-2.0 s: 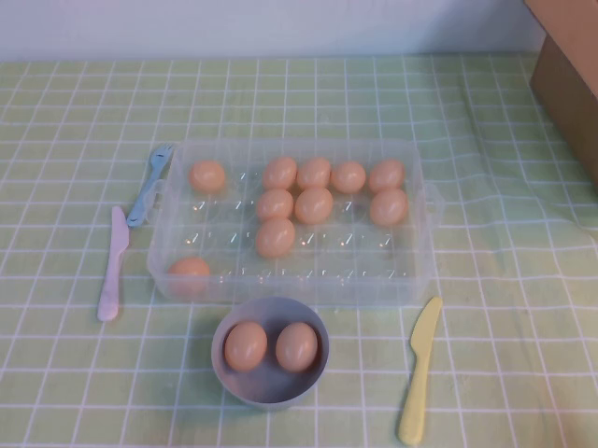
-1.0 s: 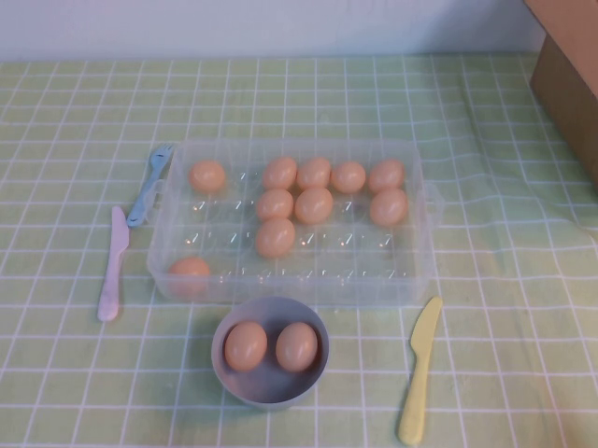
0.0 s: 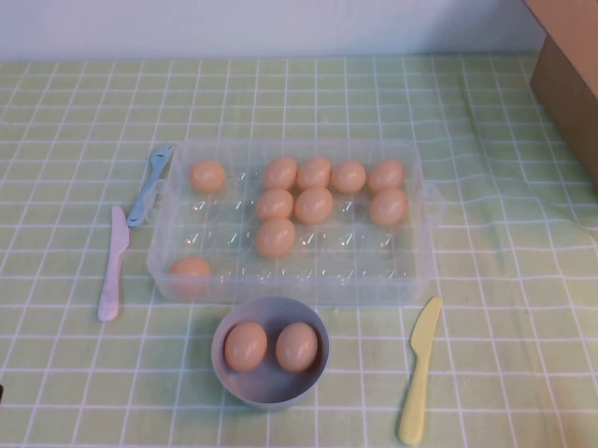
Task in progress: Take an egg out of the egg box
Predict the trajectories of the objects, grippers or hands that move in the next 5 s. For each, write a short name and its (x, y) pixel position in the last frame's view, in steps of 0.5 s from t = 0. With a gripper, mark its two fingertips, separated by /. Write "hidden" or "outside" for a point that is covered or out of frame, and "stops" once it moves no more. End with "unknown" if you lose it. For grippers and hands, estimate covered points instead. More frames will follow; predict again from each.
brown egg: (275, 238) (275, 238) (275, 238) (275, 238) (275, 238) (275, 238) (275, 238) (275, 238) (275, 238) (275, 238) (267, 226)
robot's left gripper: outside outside (36, 286)/(36, 286) (151, 209)/(151, 209) (267, 220)/(267, 220) (267, 227)/(282, 238) (264, 225)/(295, 246) (264, 219)/(295, 239) (265, 224)/(295, 244) (267, 229)/(296, 250) (268, 231)/(291, 248)

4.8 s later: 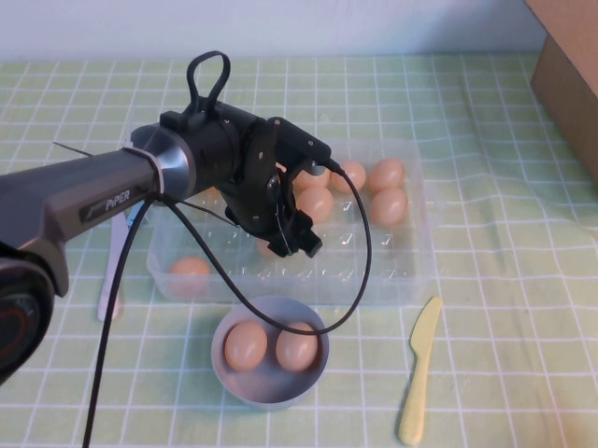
brown egg: (275, 238) (255, 208) (244, 224) (245, 304) (251, 354) (269, 358) (271, 368) (273, 376) (275, 381) stops
robot's left gripper: (270, 231)/(293, 247) (258, 214)/(281, 231) (211, 188)/(238, 210) (249, 295)/(267, 321) (247, 347)/(250, 380) (272, 348)/(272, 380) (274, 355)/(274, 390) (280, 342)/(281, 390) (288, 305)/(288, 306) (202, 281)/(202, 281) (179, 326)/(179, 326)

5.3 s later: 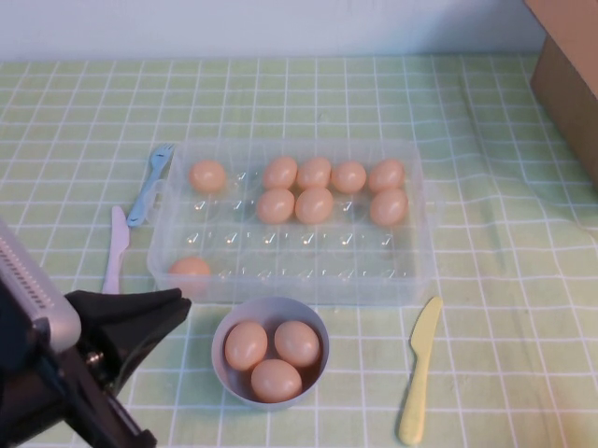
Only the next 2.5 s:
robot's left gripper: (180, 307)/(180, 308) (79, 310)/(79, 310) outside outside outside outside

